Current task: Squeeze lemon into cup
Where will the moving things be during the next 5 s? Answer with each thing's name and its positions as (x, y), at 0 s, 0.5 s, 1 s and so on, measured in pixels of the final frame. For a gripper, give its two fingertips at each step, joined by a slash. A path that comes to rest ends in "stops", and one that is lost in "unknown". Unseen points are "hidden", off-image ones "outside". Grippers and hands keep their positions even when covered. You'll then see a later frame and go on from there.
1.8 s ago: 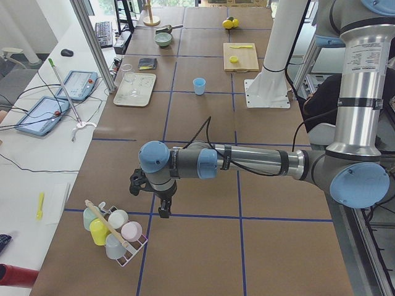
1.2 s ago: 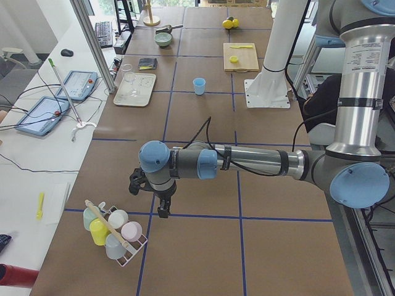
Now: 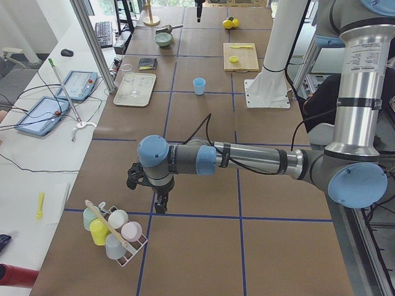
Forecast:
robot's left gripper: (164, 209)/(169, 187) (162, 202)/(168, 180) stops
robot's right gripper: (199, 23)/(200, 17) (208, 35)/(209, 29) (216, 46)/(217, 39) (224, 53)/(225, 47) (228, 57)/(228, 50) (232, 61)/(232, 54) (233, 63)/(233, 55) stops

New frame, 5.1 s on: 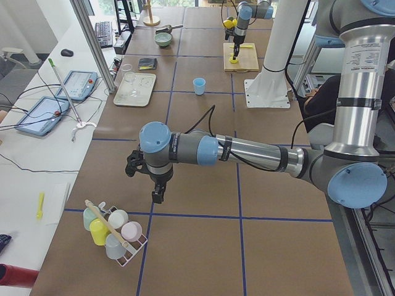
yellow lemon slice: (233, 59) (232, 57) (230, 55) (222, 57) (212, 61) (202, 71) (193, 79) (195, 79) (196, 79) (200, 82) hidden
robot's right gripper: (234, 60)/(234, 57) (234, 59)/(234, 56) (231, 55)/(231, 52) (223, 51)/(224, 49) (213, 59)/(214, 57) (199, 73)/(201, 70) (194, 80)/(196, 77) (195, 80)/(197, 76) (196, 80)/(198, 75) (196, 81)/(199, 75) (196, 81)/(201, 72)

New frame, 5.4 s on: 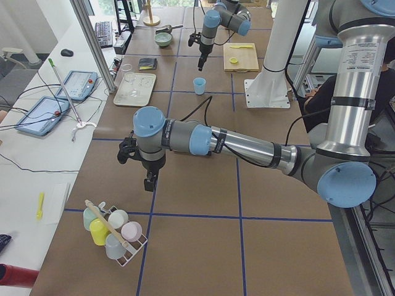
robot's left gripper: (153, 188)/(160, 167) (158, 155)/(165, 138) (176, 141)/(181, 126) (184, 146)/(188, 133) (185, 155)/(190, 142) (186, 157)/(190, 143) (187, 156)/(190, 145) (188, 153)/(189, 146) (188, 151)/(189, 147) (187, 152)/(189, 142) (187, 153)/(189, 143)
robot's right gripper: (200, 71)/(204, 62) (198, 49)/(200, 41) (194, 32)/(195, 24) (194, 19)/(193, 12) (193, 15)/(192, 8) stops

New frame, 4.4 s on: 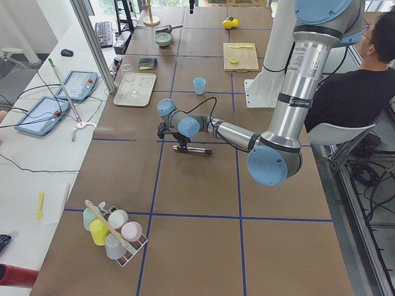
steel muddler with black tip: (192, 150) (192, 150) (192, 150) (192, 150) (192, 149) (182, 132) (171, 111) (162, 92) (169, 78) (176, 64) (184, 52)
robot's left gripper: (187, 152)/(189, 142) (187, 153)/(189, 143) (187, 153)/(189, 143) (186, 154)/(188, 145) (186, 151)/(187, 147) (181, 139)/(182, 135) (159, 115)/(161, 112) (155, 88)/(158, 85) (163, 66)/(165, 63) (169, 52)/(172, 48) (180, 50)/(183, 47)
robot's right gripper: (192, 14)/(192, 7) (192, 14)/(192, 7) (192, 14)/(191, 7) (191, 14)/(191, 7) (191, 14)/(191, 7) (191, 14)/(191, 7) (192, 14)/(192, 7) (192, 14)/(192, 7) (193, 6)/(193, 0) outside outside

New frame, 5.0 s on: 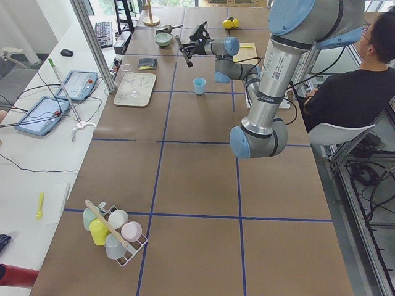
steel muddler with black tip: (183, 51) (188, 57) (193, 63) (195, 67) (195, 70) (195, 70) (197, 69) (199, 67) (190, 60) (180, 59) (168, 86)
robot's left gripper: (180, 50)/(182, 47) (187, 58)/(189, 55) (192, 62)/(194, 59) (192, 64)/(194, 61) (192, 68)/(194, 65) (194, 72)/(196, 69) (196, 72)/(197, 70) (195, 65)/(198, 63) (190, 53)/(193, 51) (176, 56)/(179, 53) (163, 84)/(166, 82)

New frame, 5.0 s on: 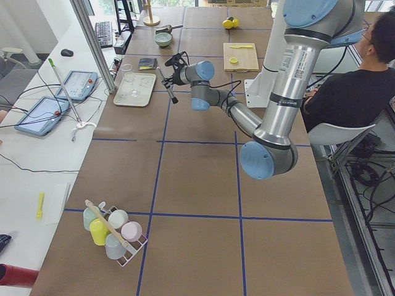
steel muddler with black tip: (167, 85) (179, 104) (189, 124) (192, 142) (190, 150) (189, 158) (188, 160) (188, 160) (188, 160) hidden hidden
robot's left gripper: (163, 82)/(166, 80) (171, 107)/(174, 104) (183, 121)/(185, 117) (186, 150)/(187, 146) (183, 163)/(183, 159) (182, 162)/(183, 158) (181, 163)/(183, 153) (170, 154)/(172, 142) (143, 158)/(150, 144) (154, 190)/(163, 172) (164, 205)/(170, 184)

